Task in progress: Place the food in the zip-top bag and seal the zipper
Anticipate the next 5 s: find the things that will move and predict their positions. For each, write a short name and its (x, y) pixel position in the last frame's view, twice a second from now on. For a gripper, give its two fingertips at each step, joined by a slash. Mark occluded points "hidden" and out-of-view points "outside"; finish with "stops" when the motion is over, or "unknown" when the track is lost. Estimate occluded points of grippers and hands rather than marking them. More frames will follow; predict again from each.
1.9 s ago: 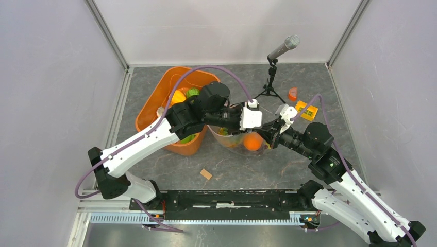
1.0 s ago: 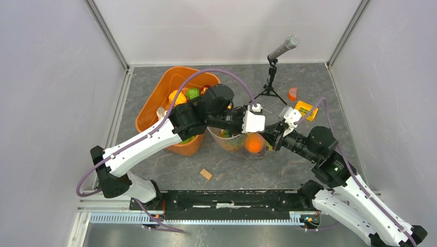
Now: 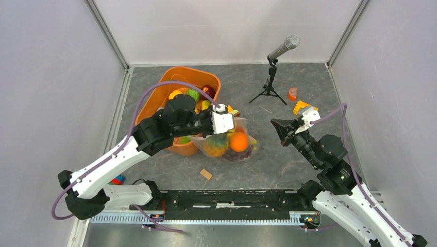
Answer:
clear zip-top bag of toy food: (227, 141) (227, 142) (230, 143) (233, 143) (238, 133) (239, 134) (239, 136) (242, 135) (245, 133) (245, 133) (251, 130)
robot's left gripper: (230, 120)/(230, 121) (239, 125)/(239, 126) (241, 127)/(241, 128) (238, 125)/(238, 126) (222, 120)/(222, 120) (242, 118)/(244, 133) (240, 125)/(241, 135) (248, 137)/(249, 150) (246, 136)/(249, 151) (249, 128)/(255, 143) (262, 135)/(266, 146)
robot's right gripper: (271, 119)/(271, 119) (244, 135)/(251, 121) (242, 126)/(242, 126) (248, 123)/(248, 123) (260, 119)/(260, 119) (256, 123)/(256, 123) (257, 122)/(257, 122) (259, 121)/(259, 121) (262, 123)/(262, 123) (262, 123)/(262, 123) (266, 124)/(266, 124)

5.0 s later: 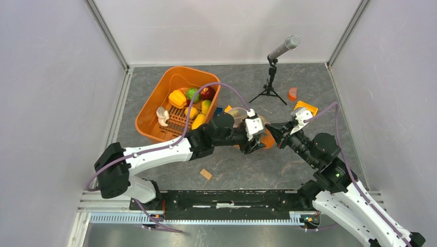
clear zip-top bag of toy food: (251, 130) (252, 129) (250, 128) (251, 128) (254, 128) (254, 130) (253, 134) (255, 137) (263, 141) (278, 148) (282, 154)
robot's left gripper: (263, 135)/(266, 146) (266, 138)/(269, 149) (251, 133)/(256, 149) (260, 132)/(266, 148) (270, 136)/(275, 151) (268, 141)/(272, 155) (258, 137)/(263, 154) (252, 129)/(260, 147) (260, 124)/(269, 142) (278, 132)/(280, 139) (282, 142)/(283, 145)
robot's right gripper: (266, 124)/(266, 124) (270, 124)/(270, 124) (268, 123)/(268, 123) (269, 122)/(269, 122) (269, 121)/(269, 121) (270, 125)/(270, 125) (268, 124)/(268, 124) (267, 125)/(267, 125) (265, 125)/(265, 125) (273, 128)/(273, 128) (278, 128)/(278, 128)

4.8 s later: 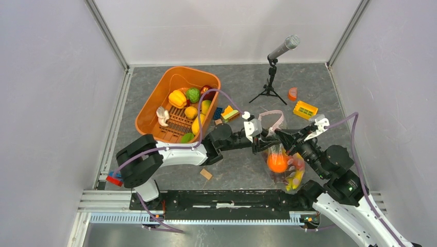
clear zip-top bag of toy food: (281, 153) (282, 156) (257, 147) (255, 147) (253, 150) (249, 150) (243, 147) (253, 140) (263, 133) (252, 127) (244, 151)
robot's left gripper: (281, 140)/(281, 143) (279, 144)/(280, 149) (255, 139)/(257, 158) (243, 122)/(247, 147) (257, 132)/(258, 139) (255, 135)/(255, 136) (235, 131)/(235, 132) (217, 129)/(218, 130) (200, 107)/(214, 127) (188, 103)/(207, 117) (188, 106)/(207, 118)
robot's right gripper: (277, 128)/(277, 128) (277, 131)/(277, 131) (268, 135)/(268, 135) (262, 134)/(262, 134) (261, 135)/(261, 135) (264, 133)/(264, 133) (268, 128)/(268, 128) (279, 123)/(279, 123) (283, 109)/(283, 109) (251, 140)/(256, 133) (257, 135)/(272, 119)

